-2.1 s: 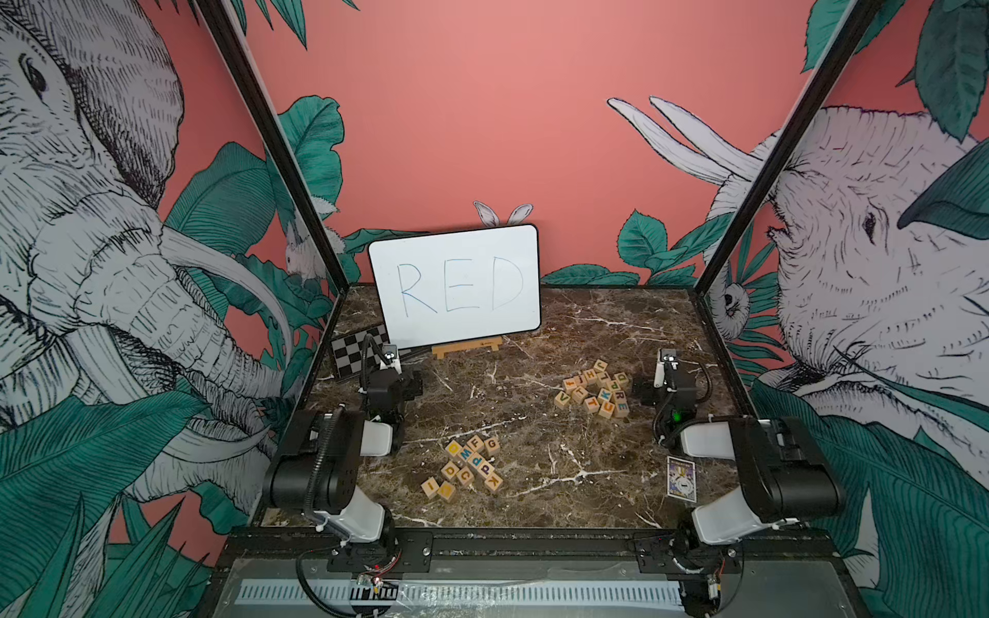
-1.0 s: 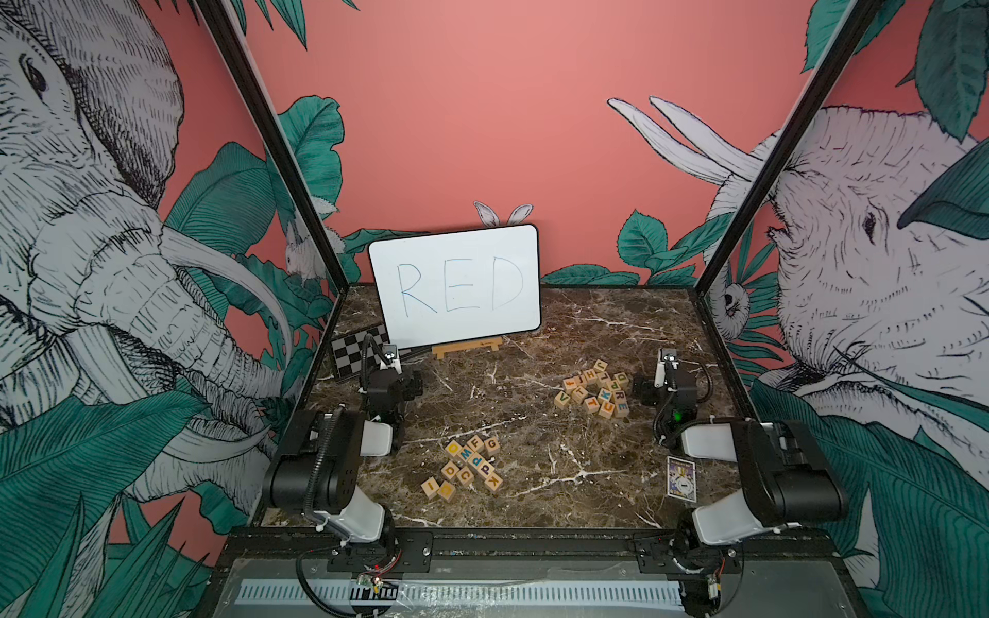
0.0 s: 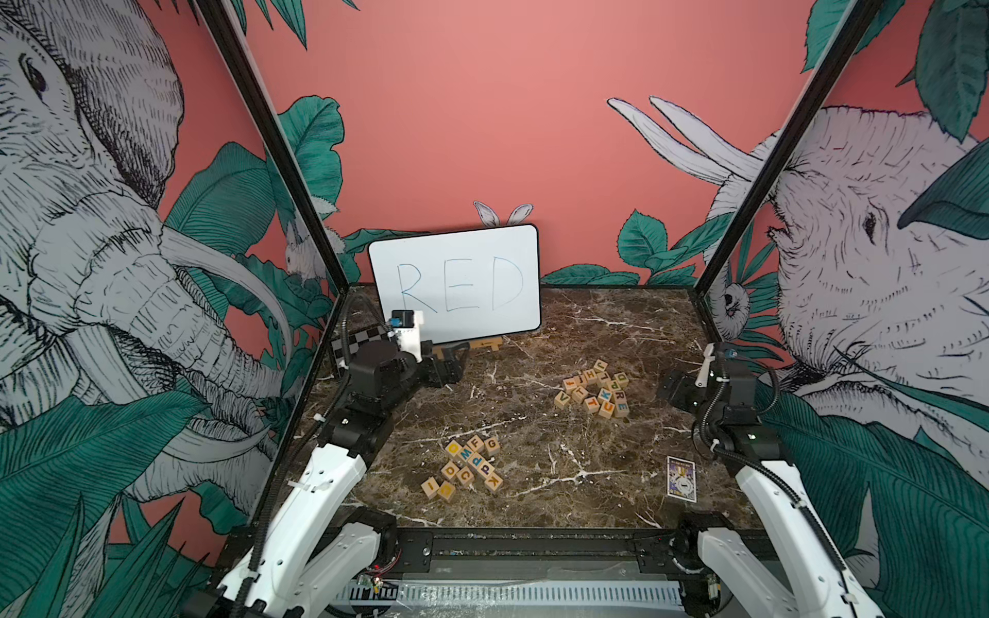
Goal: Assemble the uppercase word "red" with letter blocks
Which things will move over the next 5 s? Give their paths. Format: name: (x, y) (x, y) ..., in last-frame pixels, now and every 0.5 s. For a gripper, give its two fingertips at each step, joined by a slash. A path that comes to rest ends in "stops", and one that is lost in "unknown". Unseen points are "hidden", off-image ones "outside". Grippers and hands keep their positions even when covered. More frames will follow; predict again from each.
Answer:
left gripper: (450, 346)/(468, 349) (494, 382)/(502, 393) (494, 385)/(502, 396) (491, 384)/(499, 396) (489, 386)/(496, 399) stops
right gripper: (661, 375)/(685, 372) (627, 390)/(636, 376) (617, 393)/(624, 377) (616, 395)/(622, 379) (612, 399)/(619, 382) stops

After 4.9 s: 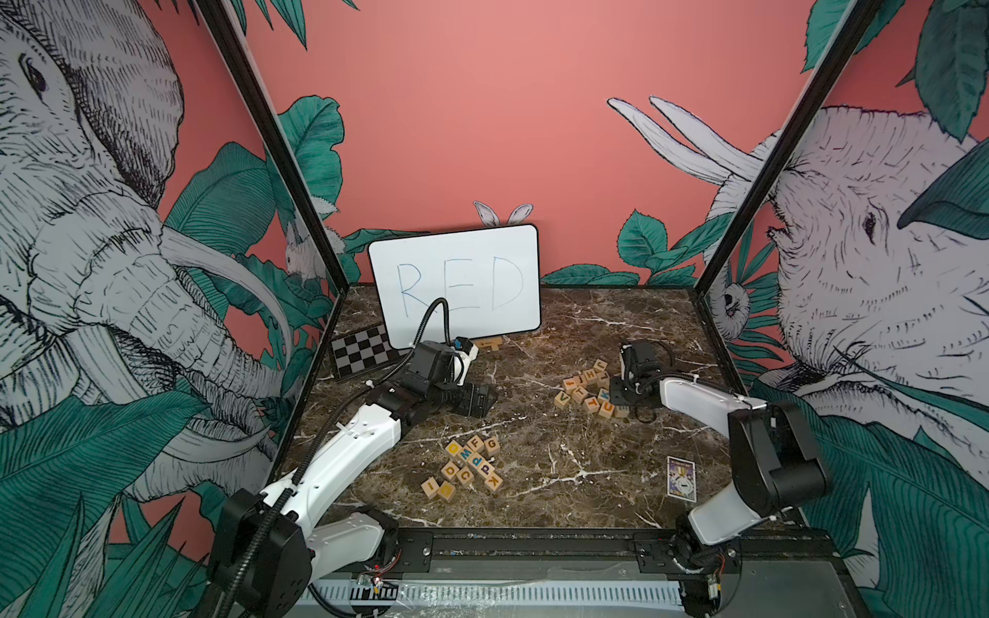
left gripper: (487, 388)/(493, 402) (487, 388)/(493, 402) (485, 386)/(492, 400) (480, 381)/(487, 393) (462, 369)/(470, 380) (440, 360)/(448, 368) (432, 356)/(441, 364) stops
right gripper: (610, 402)/(617, 386) (610, 402)/(617, 390) (610, 401)/(616, 390) (608, 397)/(614, 385) (565, 387)/(573, 378) (503, 389)/(512, 382) (480, 389)/(489, 381) stops

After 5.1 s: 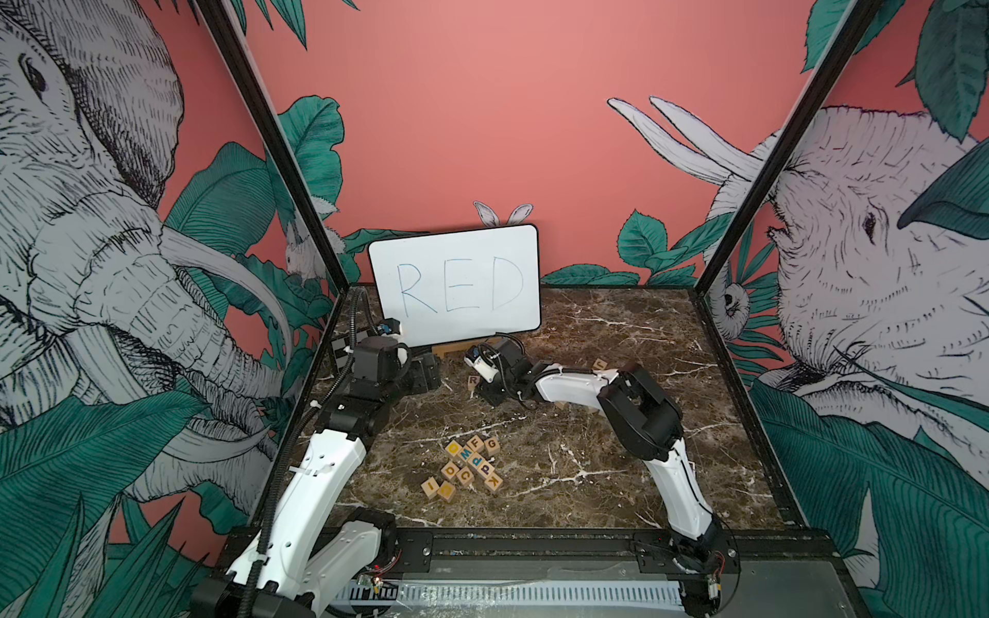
left gripper: (431, 355)/(440, 363) (432, 356)/(441, 364) (436, 358)/(446, 367) (455, 368)/(464, 379) (483, 384)/(491, 397) (489, 390)/(494, 404) (485, 395)/(488, 410) (484, 394)/(487, 409) (488, 389)/(493, 402) (486, 383)/(493, 395) (484, 381)/(490, 394)
right gripper: (476, 392)/(485, 379) (480, 392)/(489, 379) (490, 390)/(500, 376) (545, 392)/(556, 378) (630, 410)/(641, 398) (629, 423)/(637, 409) (629, 425)/(637, 409) (629, 425)/(637, 409) (628, 425)/(636, 409) (625, 422)/(633, 406) (617, 412)/(626, 391)

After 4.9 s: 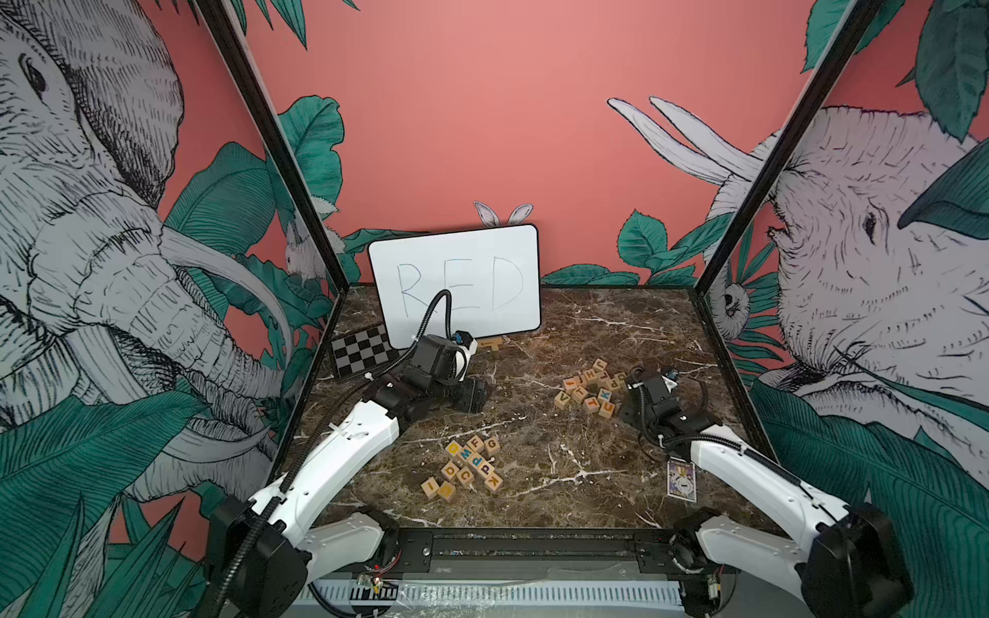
left gripper: (484, 382)/(490, 394) (482, 380)/(488, 392) (481, 380)/(487, 394) (481, 380)/(487, 394) (481, 380)/(487, 394) (481, 380)/(487, 394) (481, 380)/(487, 394) (479, 380)/(485, 393) (458, 368)/(465, 379) (444, 362)/(451, 373) (438, 360)/(446, 370)
right gripper: (618, 414)/(627, 394) (609, 397)/(613, 371) (607, 394)/(609, 369) (603, 393)/(605, 371) (602, 392)/(605, 377) (605, 395)/(608, 380) (611, 402)/(615, 387) (617, 410)/(622, 397) (585, 388)/(593, 379) (517, 370)/(527, 363) (496, 372)/(507, 366)

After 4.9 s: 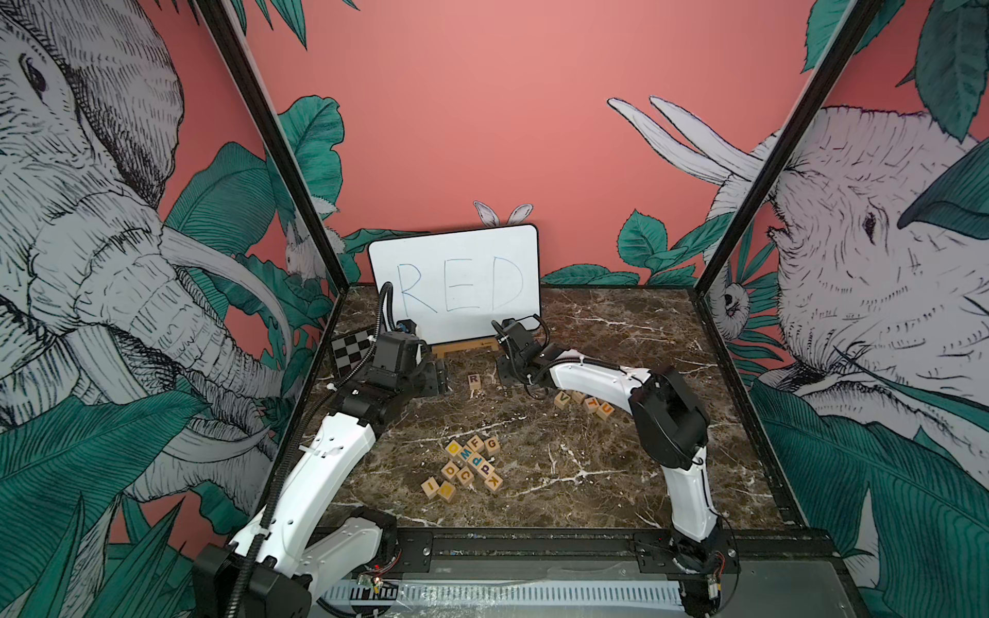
right gripper: (498, 371)/(508, 365) (489, 376)/(501, 371) (482, 380)/(495, 375) (480, 380)/(494, 376) (479, 380)/(494, 377) (479, 380)/(494, 377) (479, 380)/(495, 377) (478, 380)/(496, 377) (477, 380)/(496, 377) (480, 381)/(499, 377) (502, 372)/(519, 366)

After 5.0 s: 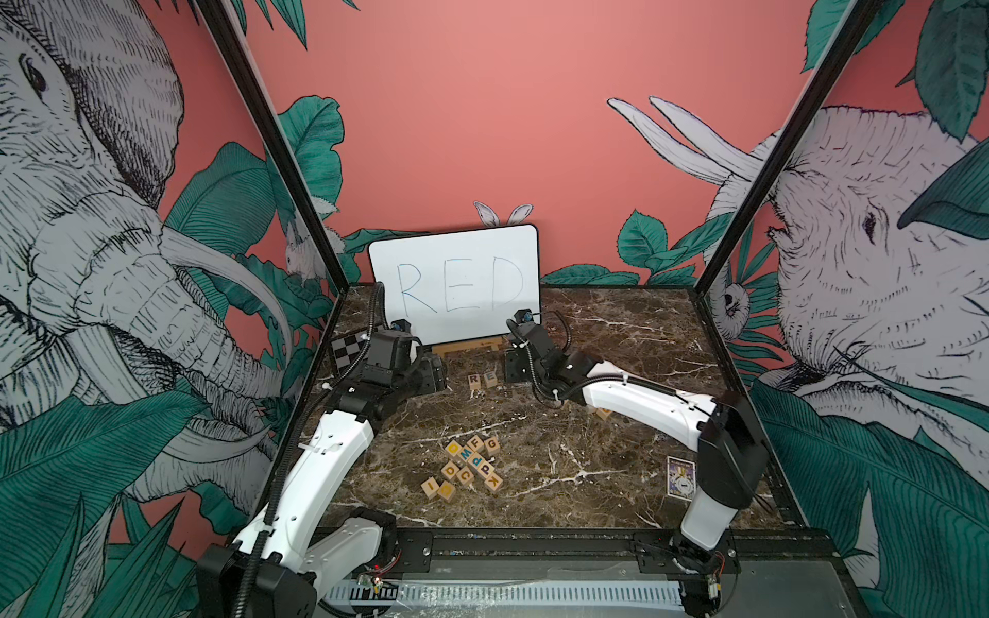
left gripper: (437, 357)/(447, 366) (476, 375)/(484, 386) (489, 384)/(495, 397) stops
right gripper: (504, 371)/(521, 365) (599, 382)/(611, 370) (627, 382)/(636, 368) (616, 376)/(624, 363) (615, 377)/(622, 363) (618, 380)/(625, 366) (628, 385)/(634, 370) (635, 387)/(642, 371) (634, 391)/(640, 375) (620, 399)/(627, 381) (613, 400)/(617, 378)

